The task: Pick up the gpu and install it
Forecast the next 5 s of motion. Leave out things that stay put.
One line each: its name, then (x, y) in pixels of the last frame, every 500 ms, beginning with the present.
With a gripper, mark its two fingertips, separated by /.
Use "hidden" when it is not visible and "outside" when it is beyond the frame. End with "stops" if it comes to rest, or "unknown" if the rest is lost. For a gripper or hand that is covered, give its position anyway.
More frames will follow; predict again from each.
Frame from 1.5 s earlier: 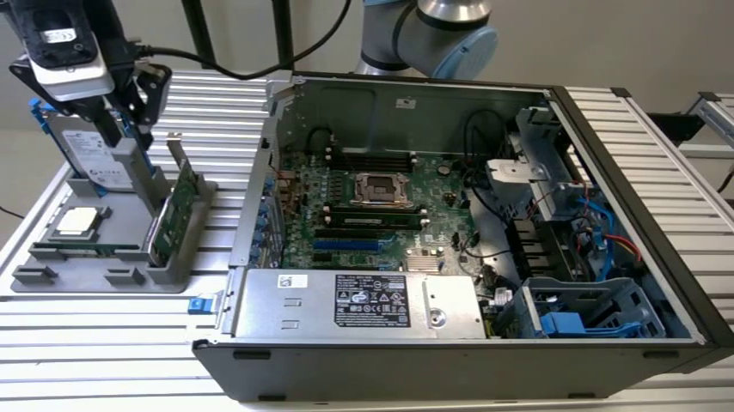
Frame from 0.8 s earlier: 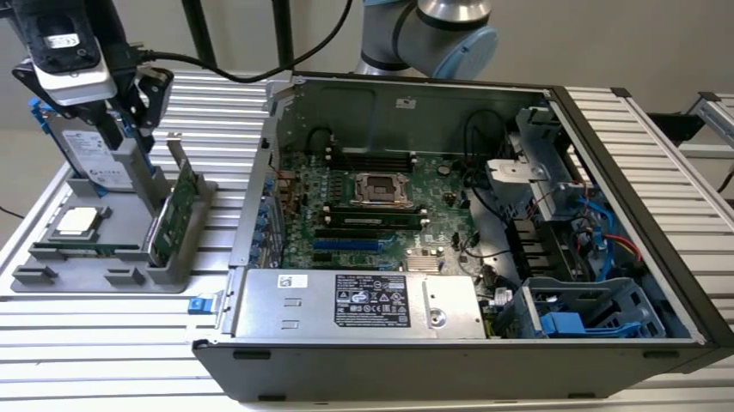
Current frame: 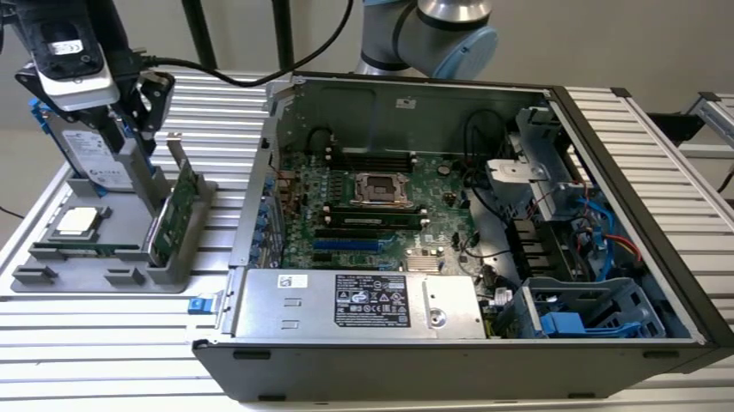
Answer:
gripper: (168, 147)/(88, 140) (168, 149)/(89, 142) (169, 152)/(89, 144) (169, 154)/(90, 147) (169, 156)/(91, 149) (170, 157)/(91, 150) (170, 159)/(92, 152) (172, 161)/(94, 154) (175, 162)/(98, 156) stops

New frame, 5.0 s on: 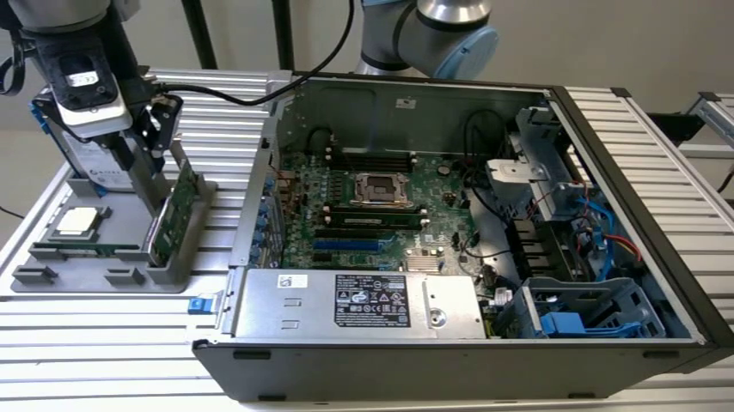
gripper: (176, 164)/(99, 158) (176, 165)/(100, 159) (178, 170)/(103, 164) (178, 172)/(103, 167) (178, 176)/(103, 171) (178, 180)/(103, 175) (178, 184)/(102, 179) (178, 188)/(103, 182) (179, 190)/(104, 185) (180, 193)/(106, 188) (181, 196)/(108, 191)

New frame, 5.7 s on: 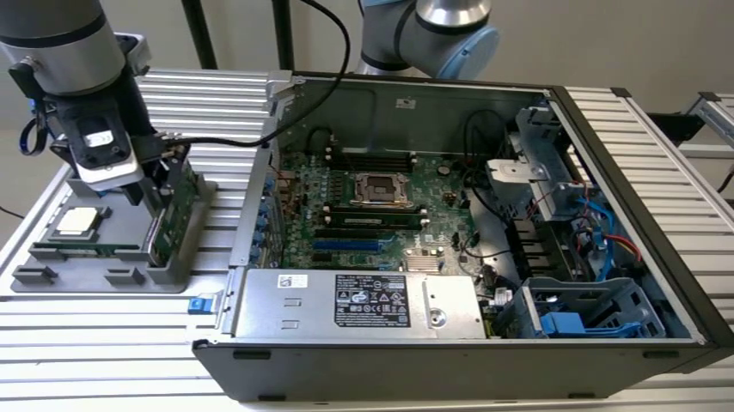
gripper: (183, 200)/(110, 194) (184, 202)/(112, 196) (185, 205)/(113, 199) (186, 207)/(115, 201) (186, 209)/(117, 203) (188, 211)/(118, 205) (189, 213)/(120, 207) (190, 215)/(121, 209) stops

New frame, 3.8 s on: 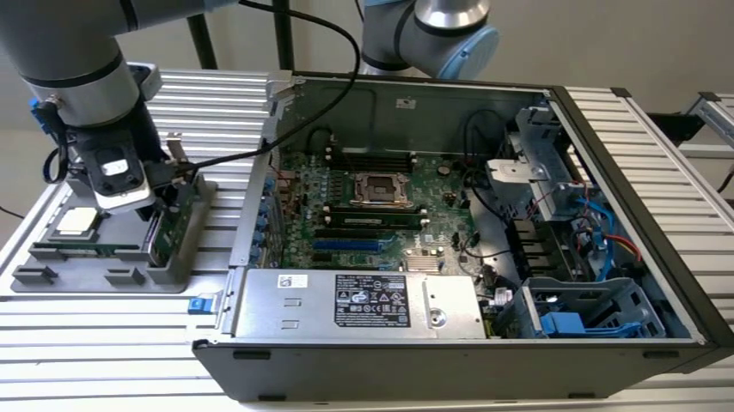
gripper: (190, 216)/(122, 211) (191, 218)/(123, 212) (192, 218)/(124, 213) (192, 218)/(125, 213) (193, 218)/(125, 214) (193, 218)/(126, 214) (193, 218)/(127, 214) (194, 219)/(127, 214) (194, 219)/(127, 214) (163, 222)/(163, 222) (164, 222)/(164, 222)

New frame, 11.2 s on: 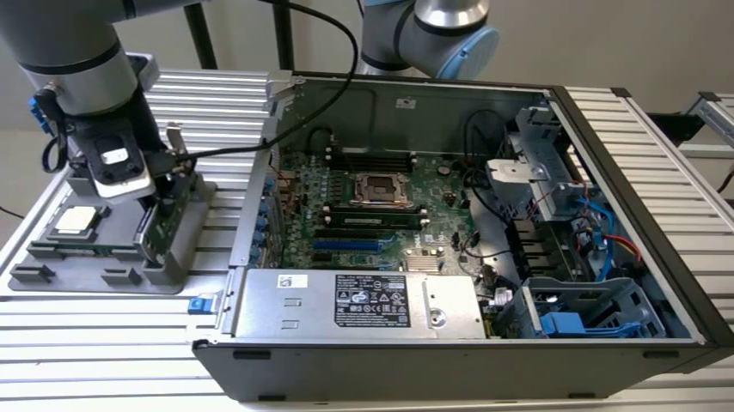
green graphics card: (165, 205) (165, 203) (164, 201) (161, 199) (160, 196) (159, 195) (158, 193) (157, 191) (155, 188) (153, 185) (151, 182)
gripper: (159, 213)/(159, 213) (158, 212)/(158, 212) (158, 211)/(158, 211) (156, 208)/(156, 208) (155, 205)/(155, 205) (154, 203)/(154, 203) (153, 201)/(153, 201) (152, 199)/(152, 199) (150, 196)/(150, 196) (149, 193)/(149, 193) (147, 190)/(147, 190)

